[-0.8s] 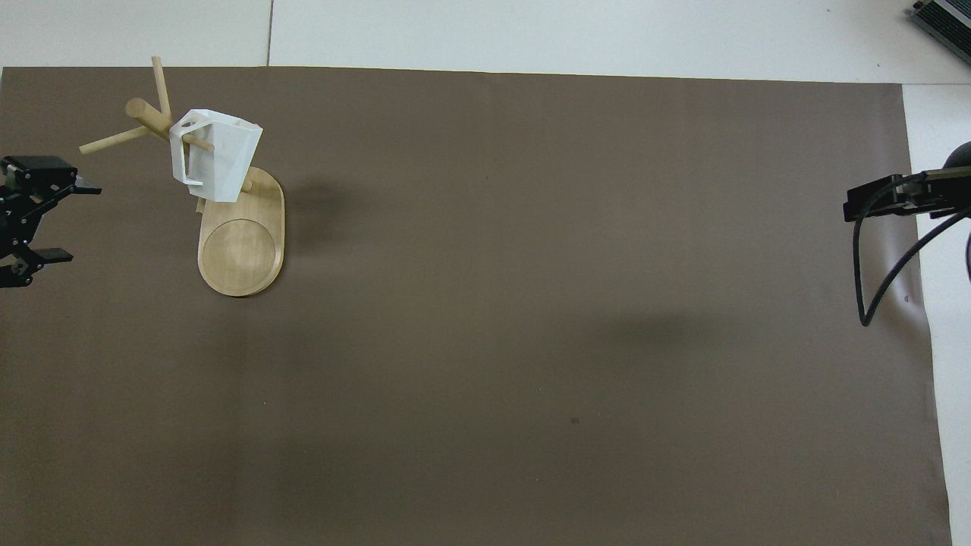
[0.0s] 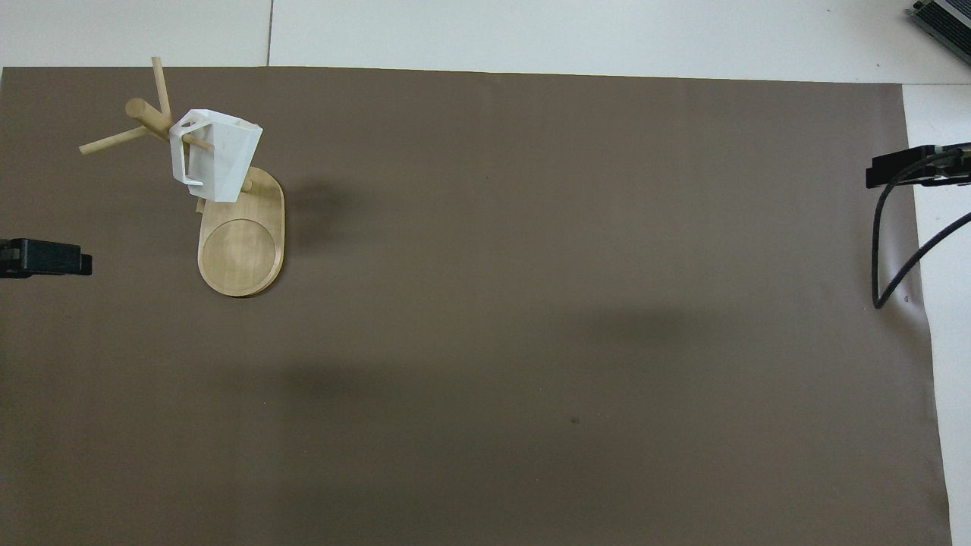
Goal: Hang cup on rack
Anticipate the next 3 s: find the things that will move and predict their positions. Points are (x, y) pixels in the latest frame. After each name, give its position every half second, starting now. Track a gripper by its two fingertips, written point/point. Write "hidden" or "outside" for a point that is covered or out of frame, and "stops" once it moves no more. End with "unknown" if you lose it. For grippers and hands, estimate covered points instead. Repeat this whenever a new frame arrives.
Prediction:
robot's left gripper: (79, 264)/outside (74, 283)/outside (95, 281)/(3, 278) (104, 278)/(14, 276) stops
robot's right gripper: (960, 175)/(874, 177) (968, 205)/(883, 206) outside/(895, 203) outside/(888, 217) outside/(902, 214) outside/(896, 220) outside/(896, 217)

